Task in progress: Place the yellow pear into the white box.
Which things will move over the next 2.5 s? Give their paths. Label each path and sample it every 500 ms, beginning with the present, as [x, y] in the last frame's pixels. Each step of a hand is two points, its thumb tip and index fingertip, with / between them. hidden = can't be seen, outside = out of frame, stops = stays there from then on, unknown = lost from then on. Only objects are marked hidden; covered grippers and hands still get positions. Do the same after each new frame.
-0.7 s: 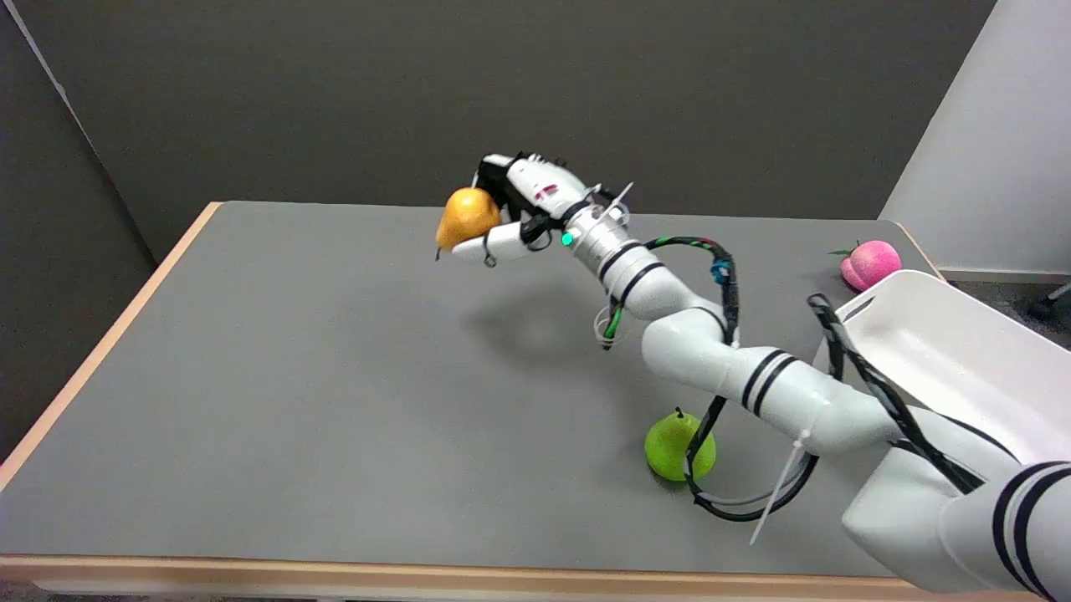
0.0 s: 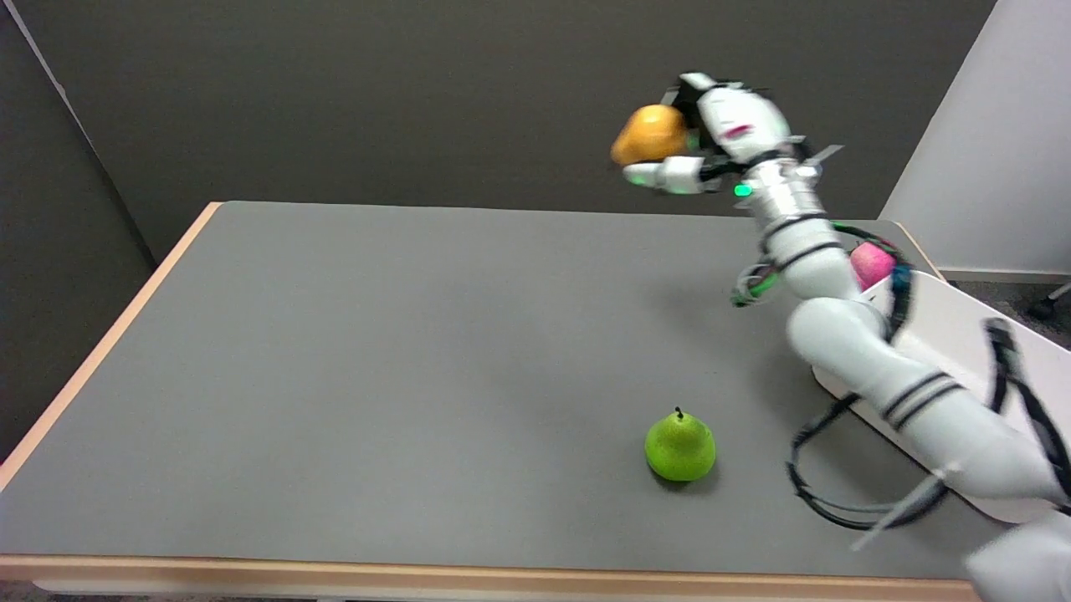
yellow pear: [651, 135] [832, 148] [977, 183] [1031, 251] [1010, 307] [982, 329]
white robot hand: [626, 174]/[668, 102] [794, 184]/[857, 119] [931, 217]/[1009, 159] [982, 282]/[1066, 231] [962, 335]/[1043, 286] [935, 356]/[1011, 306]

